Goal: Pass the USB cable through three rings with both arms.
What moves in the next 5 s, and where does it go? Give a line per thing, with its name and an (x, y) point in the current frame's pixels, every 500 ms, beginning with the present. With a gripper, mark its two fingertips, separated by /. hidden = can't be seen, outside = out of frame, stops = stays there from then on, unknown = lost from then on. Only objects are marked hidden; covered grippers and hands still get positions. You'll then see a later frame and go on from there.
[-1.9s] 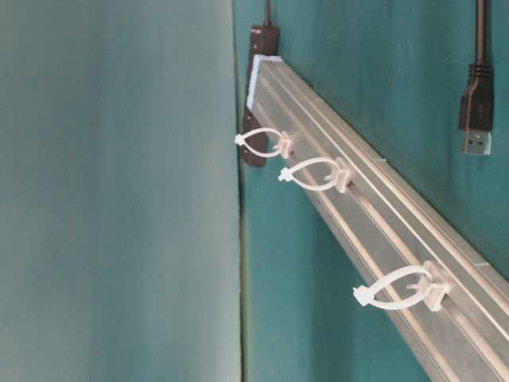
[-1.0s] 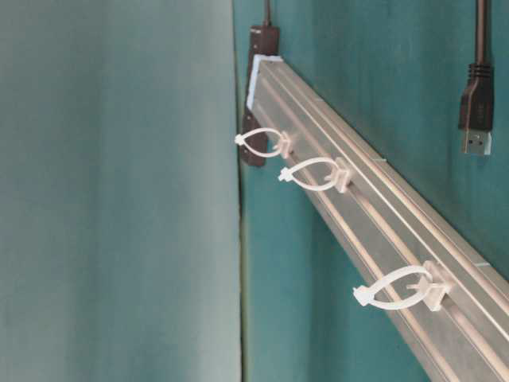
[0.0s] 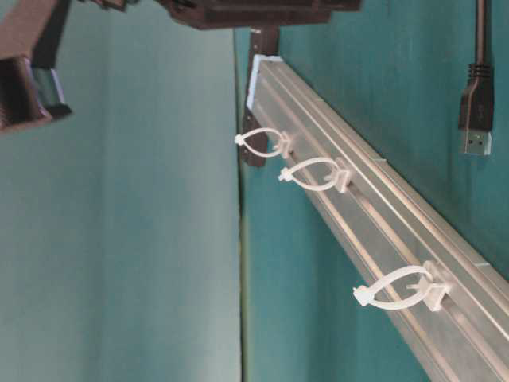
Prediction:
black USB cable plug: (476, 108) (476, 108) (476, 108) (476, 108) (476, 108) (476, 108) (449, 93) (423, 77) (277, 66) (123, 73) (119, 87)
right gripper: (361, 4)/(331, 16) (458, 32)/(403, 52) (502, 29)/(434, 56) (507, 18)/(453, 47) (507, 21)/(456, 48) (507, 24)/(496, 31) (476, 14)/(465, 19) (445, 4)/(433, 6) (294, 0)/(285, 1) (132, 9)/(128, 15) (121, 35)/(117, 43)

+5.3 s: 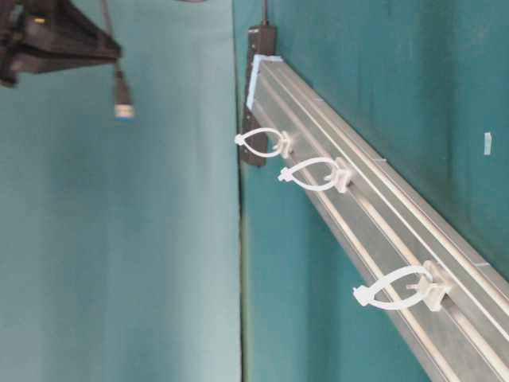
black USB cable plug: (122, 94) (193, 107) (215, 116) (239, 111) (225, 104) (221, 102) (224, 105) (242, 114) (257, 125) (265, 133) (263, 139)
right gripper: (121, 51)/(117, 59) (183, 72)/(179, 79) (202, 82)/(198, 89) (220, 75)/(217, 83) (214, 68)/(211, 75) (209, 66)/(205, 74) (214, 71)/(209, 80) (231, 79)/(226, 88) (245, 96)/(240, 104) (251, 114)/(245, 120) (247, 117)/(242, 124)

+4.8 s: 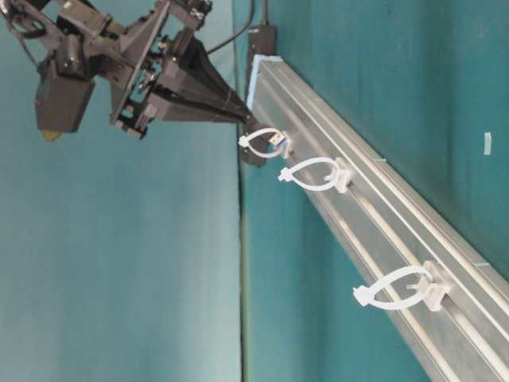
black USB cable plug: (266, 133) (258, 147) (270, 152) (275, 156) (272, 164) (270, 167) (271, 168) (274, 166) (272, 166) (268, 163) (266, 163)
right gripper: (251, 115)/(246, 122) (242, 120)/(237, 127) (250, 120)/(244, 129) (258, 125)/(251, 133) (255, 128)/(248, 138) (254, 130)/(247, 139) (254, 130)/(247, 139) (254, 130)/(247, 139) (254, 129)/(247, 138) (256, 128)/(248, 138) (260, 120)/(247, 135)
left gripper: outside outside outside (17, 301)/(26, 307) (107, 257)/(116, 273) (194, 208)/(197, 232) (264, 163)/(261, 191) (282, 146)/(284, 166) (285, 151)/(282, 163) (283, 156)/(277, 161) (280, 154)/(277, 161)

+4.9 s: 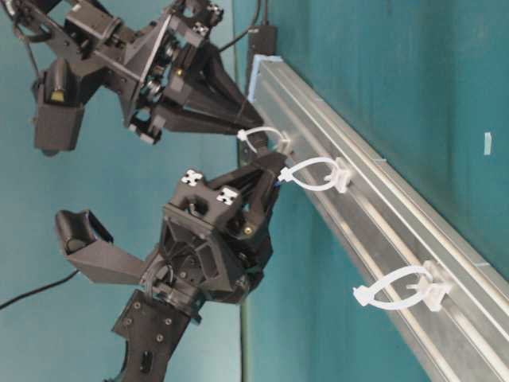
black USB cable plug: (266, 163) (262, 161) (261, 162) (260, 163) (261, 166) (263, 168) (266, 169) (275, 165) (285, 158) (305, 155) (312, 165)
right gripper: (263, 123)/(254, 135) (246, 111)/(217, 138) (261, 115)/(228, 142) (276, 120)/(238, 147) (274, 137)/(253, 154) (273, 145)/(264, 155) (275, 145)/(267, 155) (282, 139)/(273, 148) (291, 132)/(282, 141) (305, 127)/(298, 138) (310, 134)/(302, 144)
left gripper: (282, 154)/(277, 161) (272, 153)/(277, 162) (271, 154)/(277, 163) (270, 155)/(277, 164) (271, 156)/(279, 166) (274, 157)/(281, 167) (278, 158)/(284, 168) (253, 193)/(278, 226) (225, 251)/(253, 283) (184, 291)/(213, 311) (173, 305)/(205, 320)

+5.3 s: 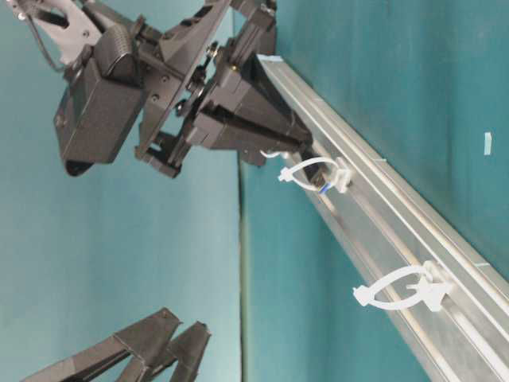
black USB cable plug: (314, 171) (316, 179) (312, 188) (309, 190) (309, 191) (309, 192) (311, 193) (315, 194) (325, 201) (324, 213) (302, 221)
right gripper: (312, 139)/(303, 149) (315, 148)/(306, 158) (312, 153)/(303, 165) (309, 155)/(300, 167) (309, 155)/(300, 167) (309, 155)/(300, 167) (309, 155)/(300, 167) (310, 154)/(301, 166) (319, 138)/(294, 168) (303, 136)/(263, 175) (301, 150)/(252, 191)
left gripper: (171, 313)/(204, 326) (177, 310)/(209, 323) (193, 284)/(223, 300) (245, 223)/(265, 250) (288, 188)/(301, 216) (314, 173)/(322, 203) (323, 173)/(327, 198) (331, 178)/(331, 195) (344, 187)/(345, 201) (342, 200)/(348, 214) (319, 209)/(327, 222)

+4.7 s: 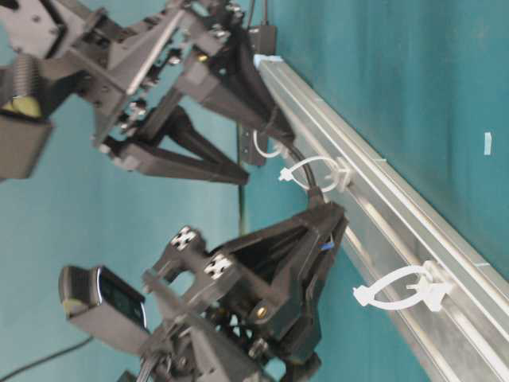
black USB cable plug: (321, 217) (291, 223) (282, 225) (287, 238) (292, 249) (317, 258) (363, 248) (381, 251) (383, 276) (387, 296) (397, 307)
right gripper: (292, 140)/(247, 178) (306, 156)/(255, 198) (335, 173)/(283, 210) (313, 191)/(301, 199) (315, 197)/(304, 206) (329, 202)/(319, 212) (356, 197)/(345, 209) (367, 200)/(352, 213) (368, 221)/(352, 234) (372, 238)/(355, 251) (381, 245)/(363, 258)
left gripper: (338, 205)/(346, 219) (308, 212)/(317, 224) (301, 213)/(310, 225) (307, 226)/(318, 240) (312, 239)/(322, 251) (295, 272)/(321, 303) (266, 352)/(304, 373) outside outside outside outside

